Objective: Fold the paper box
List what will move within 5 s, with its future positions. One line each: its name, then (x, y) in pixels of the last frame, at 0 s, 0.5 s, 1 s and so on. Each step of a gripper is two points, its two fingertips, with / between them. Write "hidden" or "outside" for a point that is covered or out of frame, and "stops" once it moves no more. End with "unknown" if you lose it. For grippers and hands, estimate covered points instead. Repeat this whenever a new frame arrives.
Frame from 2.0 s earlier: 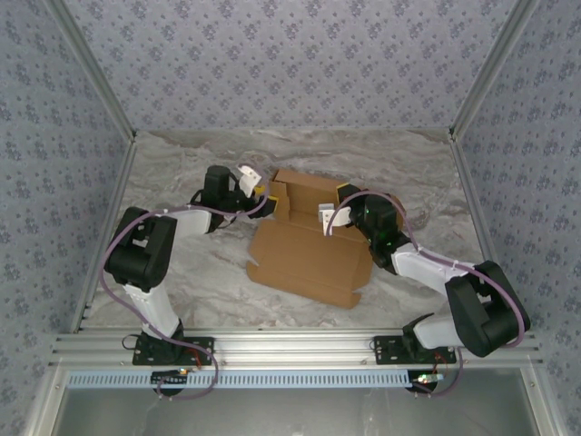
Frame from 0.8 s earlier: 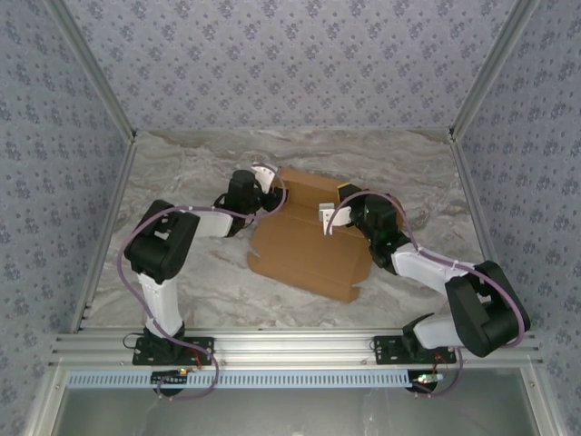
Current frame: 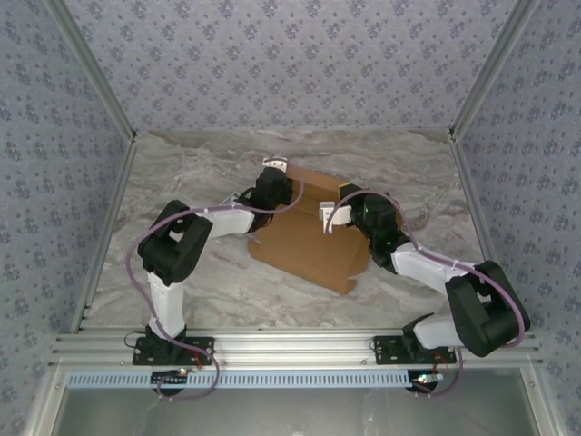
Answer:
robot's left gripper: (276, 179)/(285, 180) (271, 179)/(286, 181) (265, 187)/(282, 193) (269, 185)/(284, 190) (274, 181)/(285, 183) (276, 181)/(285, 181) (269, 190)/(287, 193) (256, 186)/(274, 192) (269, 187)/(285, 193) (276, 180)/(288, 185) (284, 174)/(288, 176)

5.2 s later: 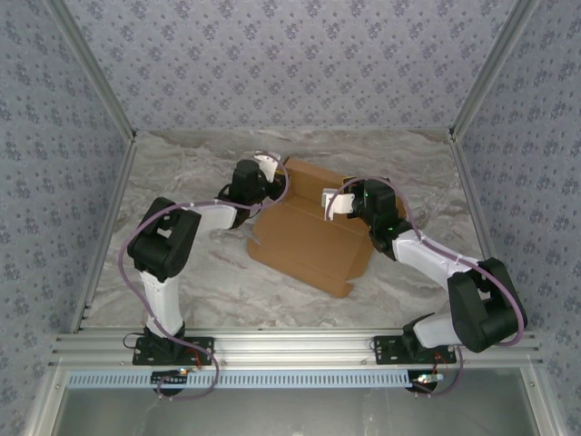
brown cardboard box: (321, 225) (315, 226) (310, 227) stops
robot's left gripper: (285, 174)/(287, 175) (279, 177)/(280, 177) (266, 179)/(268, 179) (262, 181)/(263, 181) stops
robot's right gripper: (344, 182)/(344, 181) (340, 185)/(341, 179) (324, 198)/(332, 175) (340, 185)/(368, 166) (344, 190)/(373, 186) (336, 185)/(360, 188) (336, 183)/(353, 190) (342, 179)/(350, 186) (343, 181)/(363, 194) (351, 226)/(374, 235) (345, 223)/(368, 231)

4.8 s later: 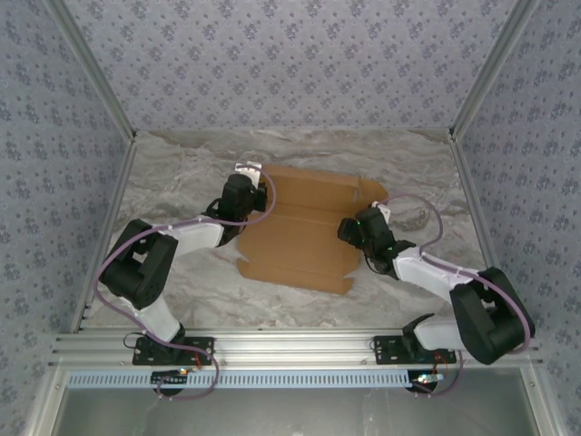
robot's right gripper: (346, 226)/(369, 234) (347, 218)/(369, 227) (342, 213)/(360, 219) (337, 217)/(350, 218) (328, 218)/(341, 217) (335, 214)/(350, 213) (356, 215)/(374, 213) (401, 208)/(418, 212) (385, 203)/(398, 206) (368, 207)/(377, 207) (360, 203)/(369, 201)

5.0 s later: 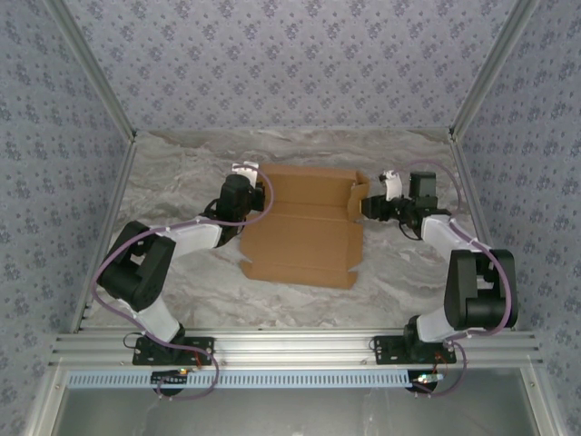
robot's right gripper: (360, 203)/(369, 201) (356, 199)/(367, 195) (347, 197)/(357, 192) (345, 190)/(355, 185) (345, 185)/(354, 182) (349, 183)/(356, 182) (354, 182)/(361, 182) (356, 182)/(364, 184) (345, 191)/(364, 191) (337, 197)/(362, 195) (338, 201)/(366, 197)

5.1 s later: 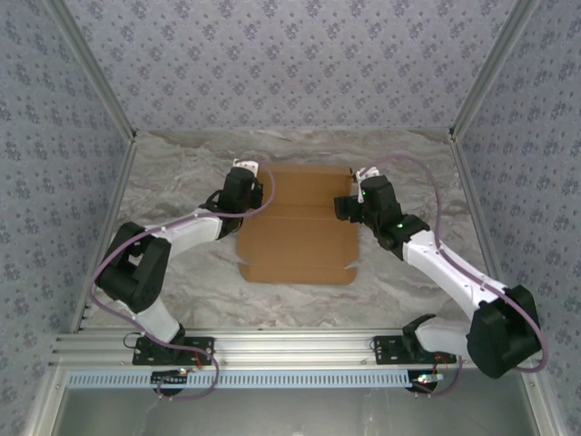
brown cardboard box: (298, 224) (289, 242) (279, 257) (277, 262) (287, 248) (299, 229) (299, 228) (312, 218) (324, 198) (317, 194) (309, 192)
robot's left gripper: (251, 183)/(252, 183) (249, 181)/(250, 181) (252, 204)/(253, 204) (258, 203)/(266, 206) (262, 203)/(272, 207) (264, 200)/(280, 205) (268, 176)/(285, 181) (237, 147)/(258, 149) (210, 179)/(231, 176) (199, 197)/(220, 191) (200, 209)/(220, 203)
robot's right gripper: (342, 199)/(370, 195) (361, 191)/(391, 189) (362, 195)/(391, 193) (361, 201)/(390, 199) (354, 207)/(381, 205) (340, 210)/(365, 208) (325, 210)/(346, 207) (348, 200)/(361, 200) (361, 221)/(377, 226) (332, 237)/(348, 242) (315, 243)/(333, 244)

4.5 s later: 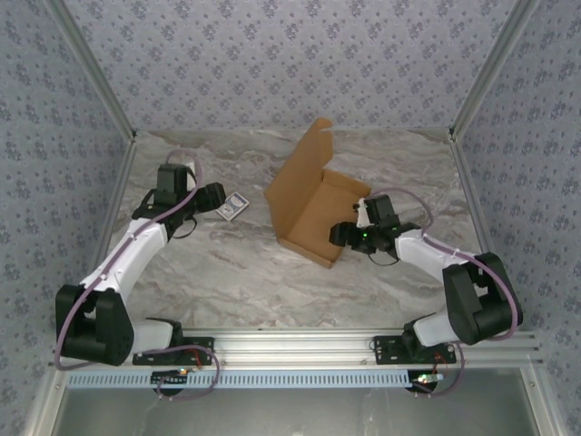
brown cardboard box: (317, 194) (309, 192) (303, 191) (303, 191) (303, 191) (300, 189) (302, 180) (310, 179) (316, 178) stops
robot's left gripper: (199, 197)/(220, 192) (200, 209)/(220, 203) (204, 212)/(224, 207) (206, 217)/(227, 212) (206, 217)/(227, 213) (206, 219)/(227, 215) (206, 219)/(227, 214) (207, 219)/(228, 214) (207, 217)/(228, 213) (213, 206)/(236, 201) (222, 200)/(246, 197)
robot's right gripper: (331, 237)/(348, 242) (315, 242)/(333, 244) (357, 196)/(377, 198) (342, 184)/(360, 181) (337, 188)/(348, 183) (339, 189)/(344, 186) (345, 187)/(349, 185) (353, 188)/(358, 185) (358, 190)/(364, 188) (363, 200)/(371, 198) (363, 199)/(371, 196)

